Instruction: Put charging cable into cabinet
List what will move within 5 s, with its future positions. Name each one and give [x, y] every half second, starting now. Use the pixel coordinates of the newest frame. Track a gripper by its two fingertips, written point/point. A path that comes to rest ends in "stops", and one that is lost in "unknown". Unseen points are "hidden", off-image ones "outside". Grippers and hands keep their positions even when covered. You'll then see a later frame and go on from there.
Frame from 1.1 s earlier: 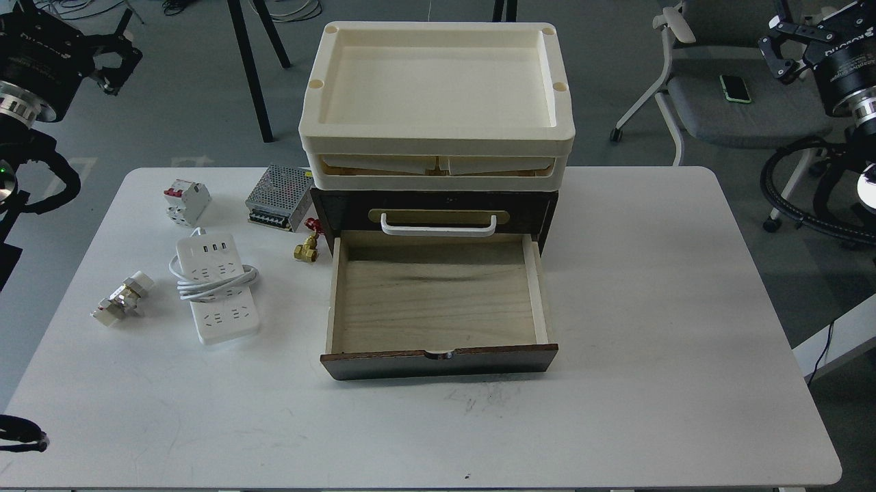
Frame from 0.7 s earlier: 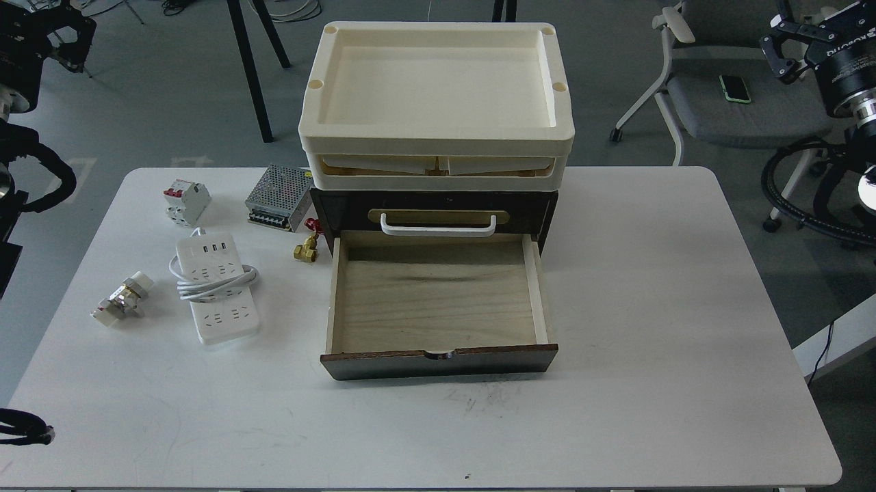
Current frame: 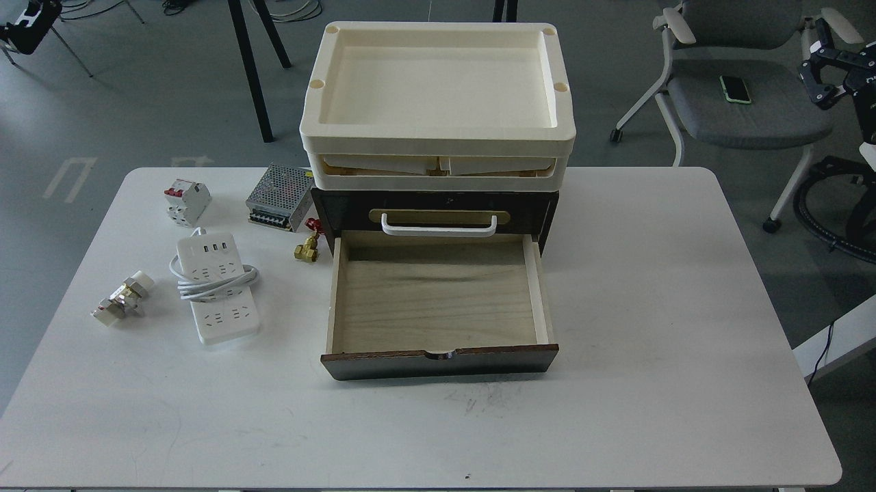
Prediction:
white power strip with coiled cable: [218, 287] [218, 287] [218, 287] [218, 287] [218, 287] [217, 287] [215, 288] [226, 279] [213, 258] [284, 284] [378, 321]
robot's left gripper: outside [228, 224]/[185, 200] [250, 283]/[210, 259] [266, 282]/[230, 261] [256, 286]/[222, 265] [241, 285]/[219, 272] [233, 276]/[233, 275] [236, 254]/[236, 254] [207, 228]/[207, 228] [285, 244]/[285, 244] [385, 269]/[385, 269]
robot's right gripper: outside/[828, 24] outside/[855, 42] outside/[850, 54] outside/[859, 59] outside/[860, 68] outside/[868, 73] outside/[872, 81] outside/[873, 88] outside/[875, 96] outside/[875, 104] outside/[875, 110]

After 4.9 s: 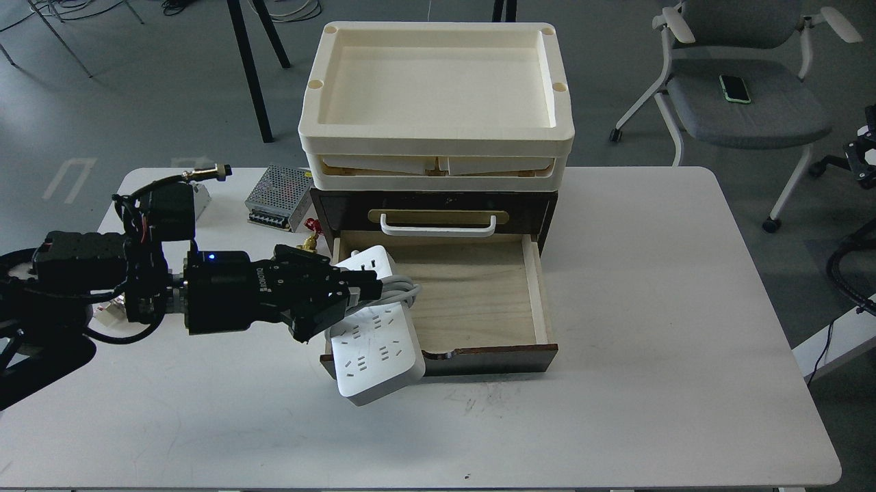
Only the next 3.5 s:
white power strip with coiled cable: [374, 323] [404, 310] [401, 297] [401, 291] [398, 287] [397, 284] [415, 297] [416, 297]
robot's left gripper: [375, 280]/[375, 280] [408, 268]/[408, 268] [401, 254]/[401, 254] [402, 249]/[402, 249] [393, 246]/[393, 246] [402, 242]/[386, 241] [366, 233]/[341, 232] [183, 95]/[200, 141]
robot's right gripper: outside outside/[874, 116] outside/[873, 118] outside/[875, 121] outside/[875, 122] outside outside/[875, 125] outside/[861, 98]

